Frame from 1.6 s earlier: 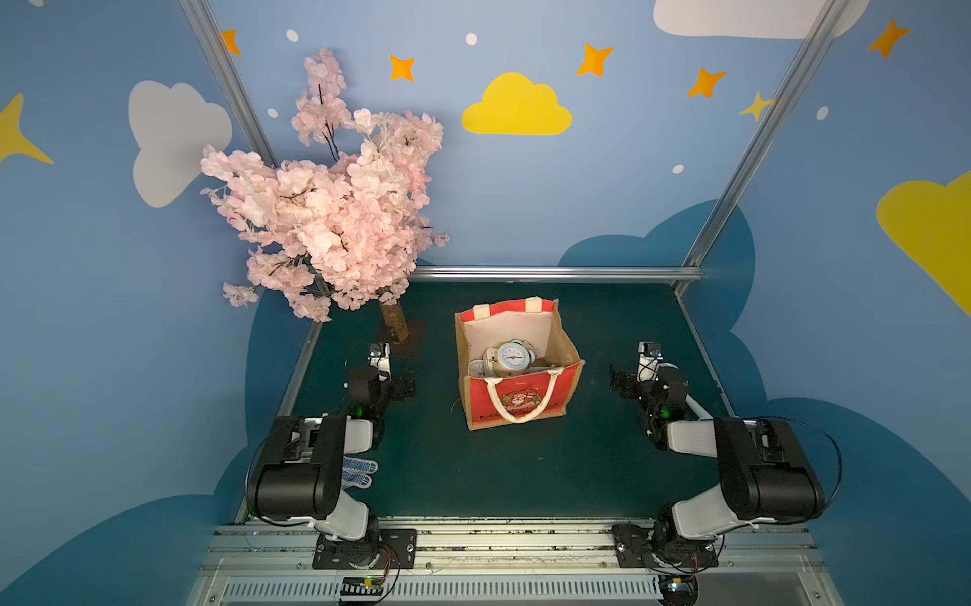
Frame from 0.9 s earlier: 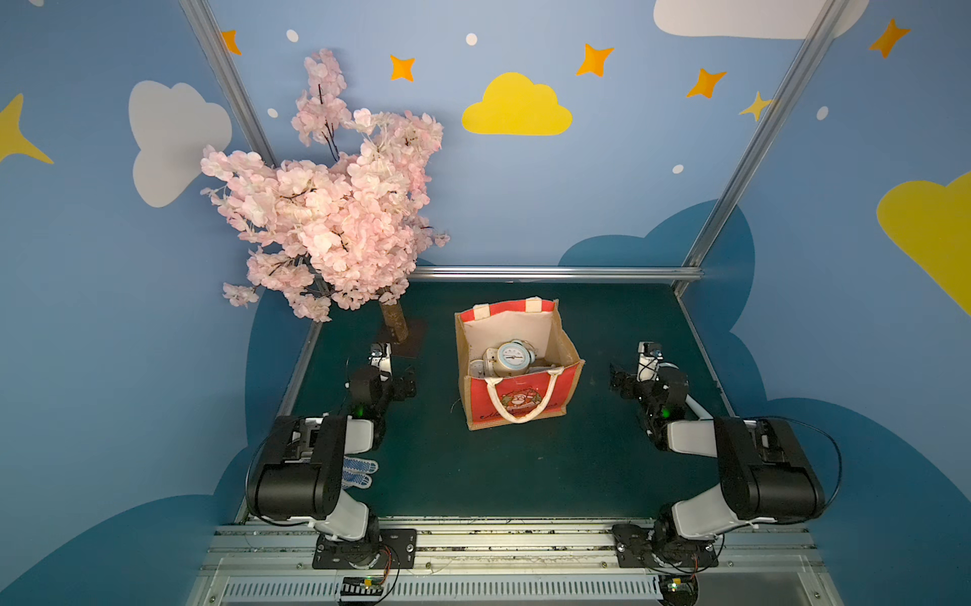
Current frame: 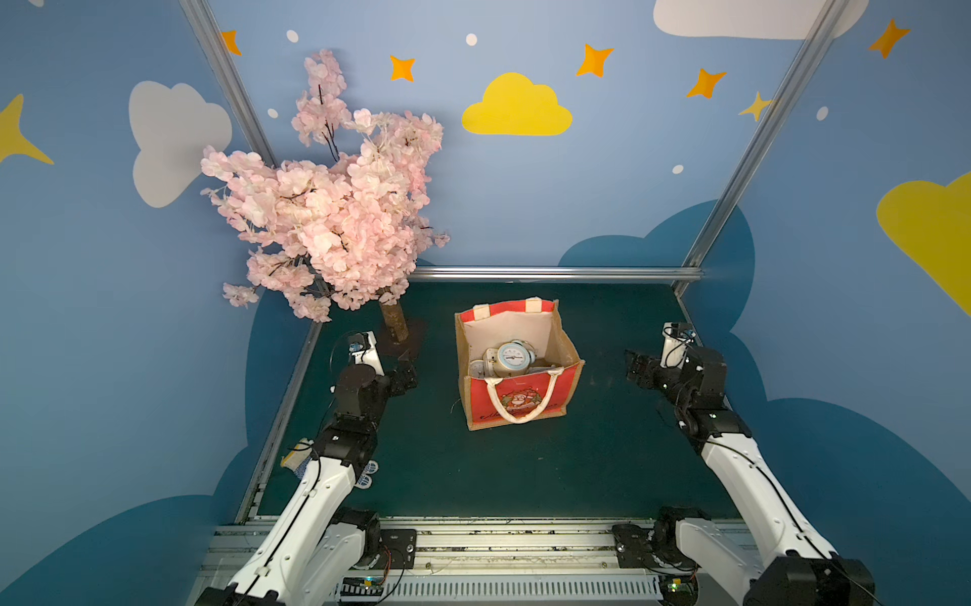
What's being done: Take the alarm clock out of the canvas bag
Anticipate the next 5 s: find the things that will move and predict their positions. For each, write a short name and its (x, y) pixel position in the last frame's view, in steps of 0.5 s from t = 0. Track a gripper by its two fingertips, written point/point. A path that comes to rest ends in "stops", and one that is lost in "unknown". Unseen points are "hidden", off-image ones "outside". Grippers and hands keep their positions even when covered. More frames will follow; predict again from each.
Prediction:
red and tan canvas bag: (517, 364) (517, 364) (517, 364) (517, 364) (517, 364) (519, 362) (504, 341) (501, 349) (506, 369) stops
light blue twin-bell alarm clock: (513, 356) (513, 356) (513, 356) (513, 356) (513, 356) (514, 356) (499, 341) (493, 356) (498, 382) stops
white rectangular digital clock: (492, 361) (492, 361) (492, 361) (492, 361) (492, 361) (492, 361) (479, 338) hidden hidden hidden hidden
robot's left gripper: (371, 360)/(410, 353) (404, 315)/(443, 319) (454, 297)/(488, 312) (464, 296)/(492, 313) (476, 315)/(491, 326) (481, 318)/(484, 319) (467, 288)/(469, 289) (476, 314)/(478, 315) (490, 337)/(492, 338) (487, 353)/(489, 353) (489, 359)/(491, 360)
robot's right gripper: (626, 351)/(659, 354) (599, 355)/(625, 354) (582, 358)/(606, 354) (578, 360)/(602, 356) (579, 360)/(605, 357) (583, 362)/(610, 359) (582, 365)/(607, 361) (575, 367)/(598, 363) (555, 391)/(574, 383) (519, 416)/(542, 402) (506, 408)/(536, 394)

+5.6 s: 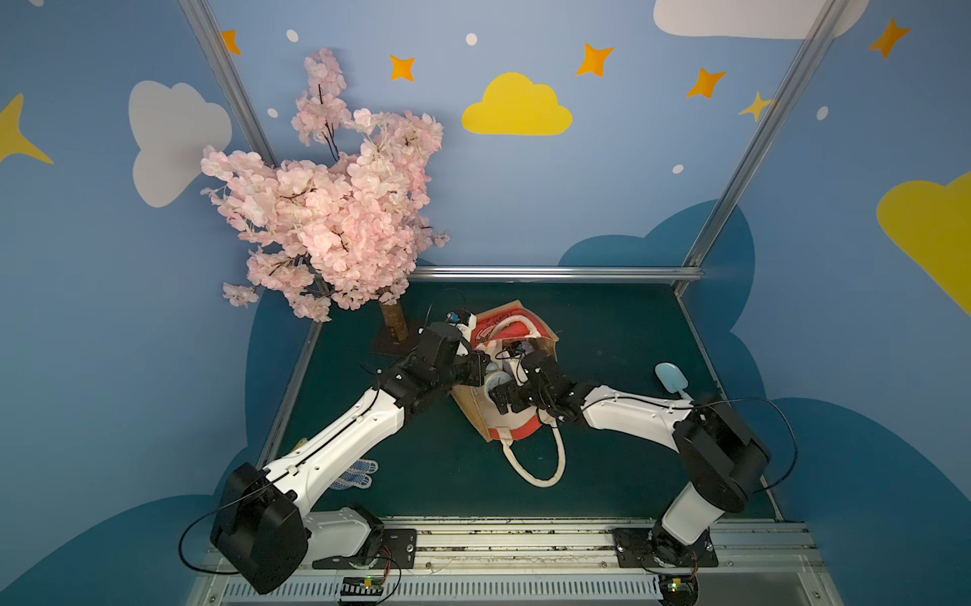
light blue twin-bell alarm clock: (498, 385) (495, 384) (493, 383) (492, 383) (490, 385) (492, 387) (499, 389) (516, 387) (553, 382) (590, 373) (613, 364)
robot's right gripper: (491, 393)/(520, 379) (482, 392)/(510, 377) (485, 398)/(513, 380) (493, 404)/(515, 386) (491, 408)/(512, 389) (491, 409)/(512, 390) (496, 411)/(518, 391) (512, 403)/(538, 386) (543, 402)/(572, 387) (576, 392)/(609, 382) (603, 380)/(637, 378)

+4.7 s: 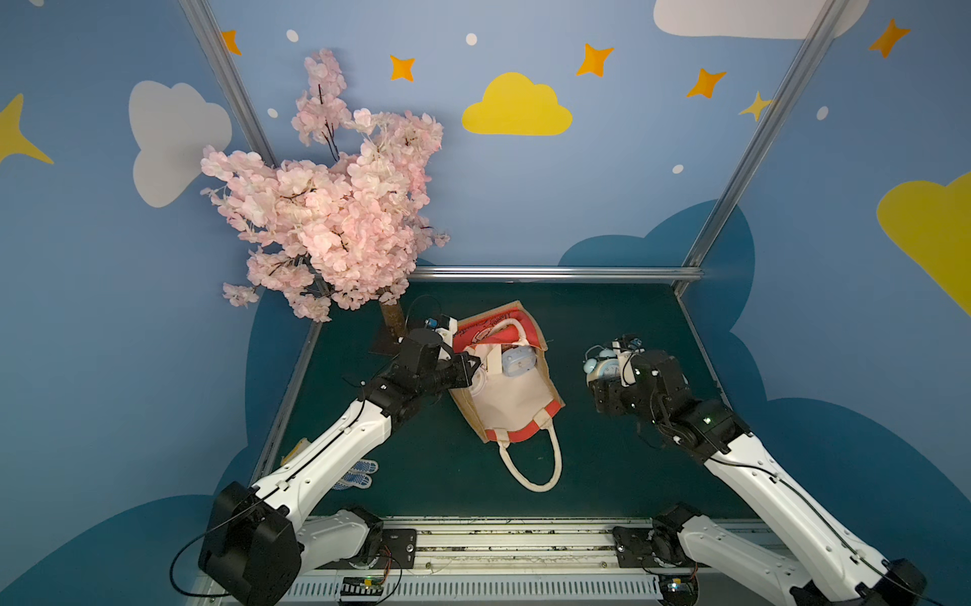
light blue twin-bell alarm clock: (604, 368) (621, 361) (632, 355) stops
robot's right gripper: (593, 383)/(627, 378) (611, 376)/(644, 378) (621, 359)/(652, 365) (617, 343)/(646, 349) (619, 348)/(648, 354) (620, 350)/(649, 355) (619, 352)/(650, 358) (624, 347)/(656, 354) (610, 350)/(643, 357) (589, 369)/(621, 373) (570, 390)/(602, 384)

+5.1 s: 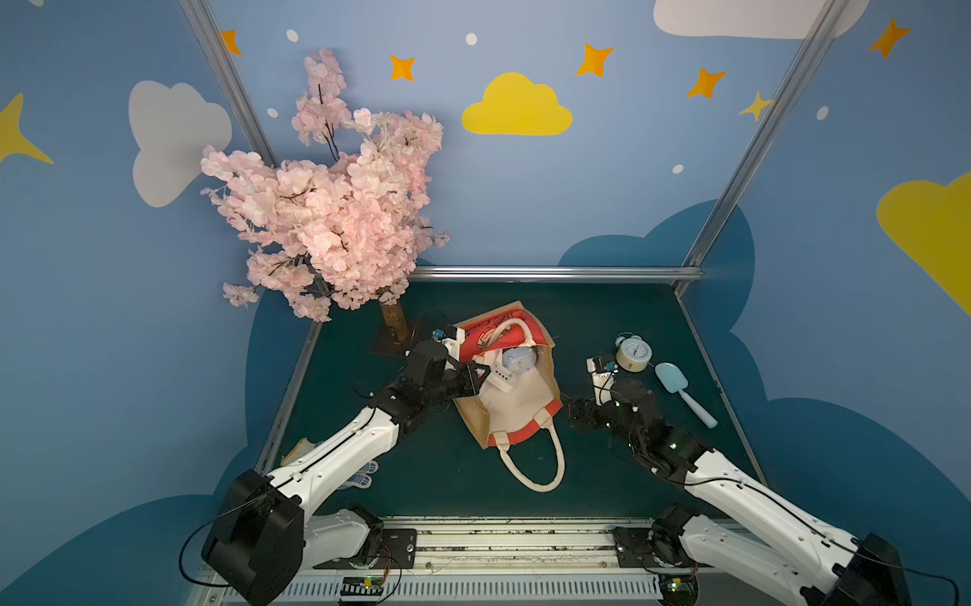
robot's right gripper: (563, 395)/(594, 386) (550, 404)/(579, 389) (535, 417)/(561, 396) (518, 414)/(541, 393) (507, 406)/(529, 386) (506, 401)/(529, 381) (499, 404)/(519, 382) (499, 407)/(518, 385) (496, 418)/(512, 398) stops

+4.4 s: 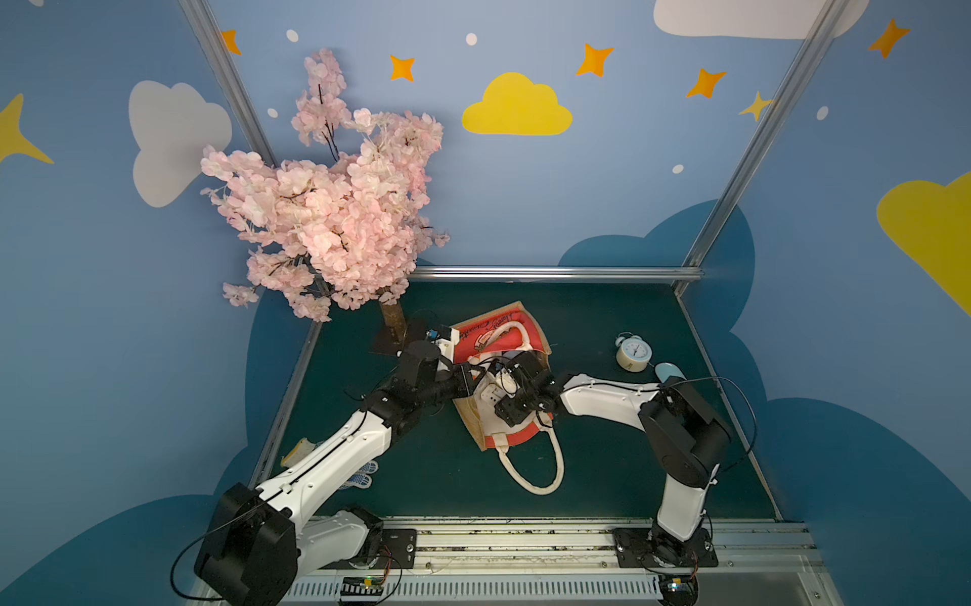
white rectangular digital clock: (498, 395) (500, 394) (502, 393) (506, 393) (522, 395) (548, 395) (577, 384) (593, 378) (601, 374) (603, 367) (601, 357)
robot's right gripper: (497, 414)/(514, 396) (497, 414)/(511, 400) (502, 417)/(515, 404) (505, 413)/(520, 401) (522, 417)/(538, 405) (546, 416)/(564, 405) (574, 401)/(594, 395) (588, 397)/(609, 394) (597, 388)/(617, 389) (595, 377)/(615, 379) (592, 363)/(611, 365)

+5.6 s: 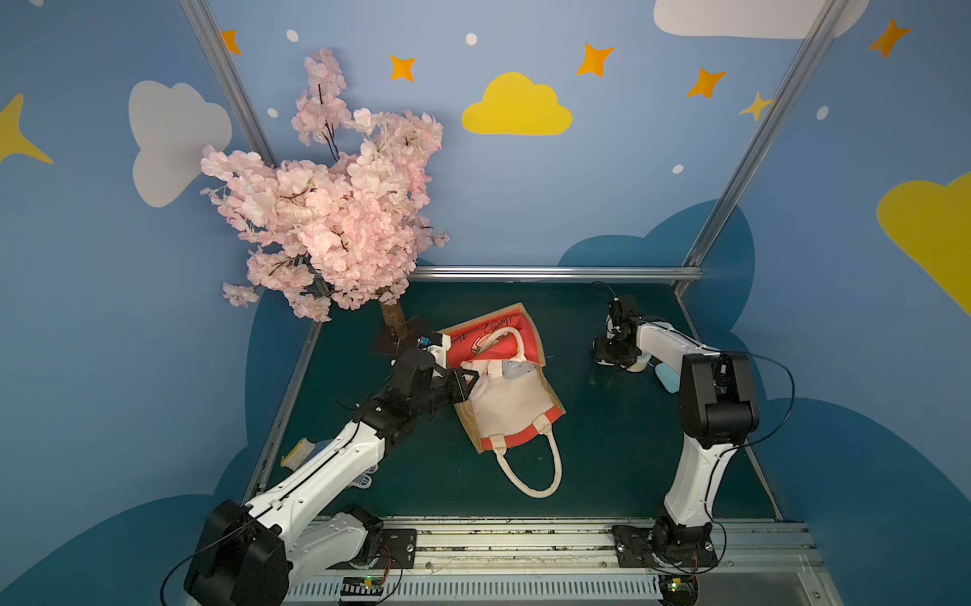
robot's right gripper: (596, 356)/(614, 359) (596, 357)/(614, 359) (593, 357)/(614, 360) (593, 354)/(617, 357) (591, 355)/(616, 358) (594, 351)/(618, 355) (583, 365)/(607, 368) (571, 396)/(594, 395) (538, 416)/(559, 409) (497, 417)/(524, 406) (489, 401)/(512, 394)

